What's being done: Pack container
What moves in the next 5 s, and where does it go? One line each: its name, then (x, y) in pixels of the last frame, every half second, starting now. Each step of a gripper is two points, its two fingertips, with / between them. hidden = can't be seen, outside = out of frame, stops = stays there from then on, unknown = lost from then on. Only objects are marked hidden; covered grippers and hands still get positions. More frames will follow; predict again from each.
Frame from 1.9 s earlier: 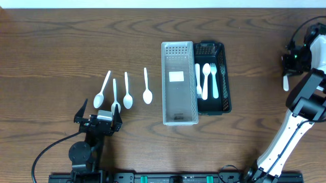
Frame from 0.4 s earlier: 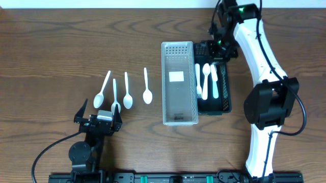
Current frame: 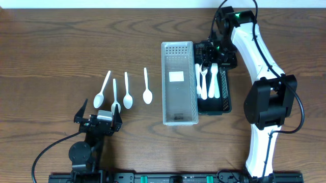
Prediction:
robot's left gripper: (88, 100)/(116, 105) (88, 100)/(116, 105) (88, 100)/(116, 105) (88, 100)/(116, 105) (88, 100)/(116, 105) (89, 97)/(117, 100) (80, 85)/(108, 85) (79, 76)/(104, 77) (87, 88)/(109, 89) stops
robot's right gripper: (202, 70)/(221, 70) (237, 48)/(261, 49) (282, 54)/(309, 60) (285, 61)/(310, 69) (278, 72)/(302, 81) stops

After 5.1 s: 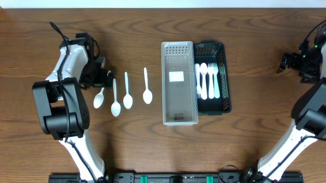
white plastic spoon: (102, 90) (102, 90) (102, 90) (102, 90) (102, 90) (101, 87) (100, 84) (134, 50) (163, 69) (176, 86) (177, 93)
robot's left gripper: (87, 89)/(110, 90) (92, 88)/(106, 89) (91, 87)/(107, 89) (92, 88)/(108, 89) (98, 90)/(104, 90) (101, 90)/(101, 90) (98, 82)/(99, 82) (138, 50)/(139, 50) (167, 65)/(167, 65) (174, 77)/(183, 78) (168, 65)/(189, 68)

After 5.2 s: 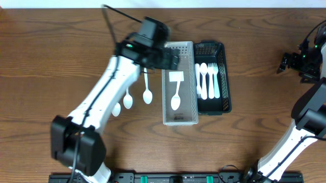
robot's left gripper: (152, 56)/(174, 58) (102, 65)/(128, 63) (85, 72)/(111, 69) (90, 90)/(114, 88) (91, 92)/(115, 90) (91, 91)/(115, 89) (91, 90)/(115, 89) (94, 94)/(116, 93) (94, 94)/(117, 93) (97, 94)/(120, 93) (102, 92)/(125, 92)

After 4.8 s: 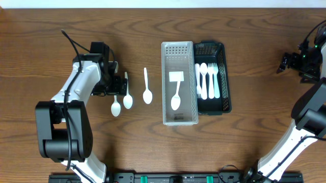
white plastic spoon: (116, 98) (116, 98) (116, 98) (116, 98) (116, 98) (116, 98) (116, 98) (116, 98) (114, 99) (112, 101) (116, 75)
robot's left gripper: (101, 93)/(124, 93) (103, 95)/(125, 94) (100, 94)/(122, 93) (96, 94)/(118, 92) (96, 95)/(118, 93) (97, 95)/(118, 93) (101, 94)/(122, 93) (100, 93)/(120, 93) (108, 94)/(117, 94) (111, 96)/(112, 96) (111, 69)/(112, 69)

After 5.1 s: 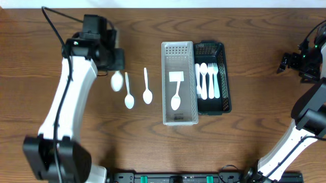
white plastic spoon: (118, 69) (165, 74) (172, 82) (170, 91) stops
robot's left gripper: (118, 62)/(119, 62) (171, 65)/(171, 65) (172, 72)/(177, 72) (171, 68)/(182, 69) (106, 66)/(134, 64) (101, 76)/(127, 74) (106, 85)/(130, 83) (111, 84)/(134, 82) (113, 88)/(135, 86) (115, 86)/(137, 83) (113, 90)/(135, 87)

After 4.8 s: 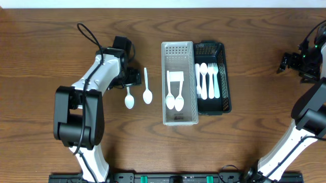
white plastic spoon: (128, 91) (128, 91) (128, 91) (128, 91) (127, 92) (128, 74) (142, 60) (164, 76) (177, 85) stops
robot's left gripper: (113, 87)/(135, 84) (113, 89)/(135, 85) (116, 89)/(138, 86) (122, 90)/(132, 88) (126, 92)/(127, 92) (126, 78)/(126, 78) (149, 57)/(149, 57) (170, 67)/(174, 67) (165, 60)/(184, 61) (100, 70)/(126, 64) (110, 82)/(134, 76)

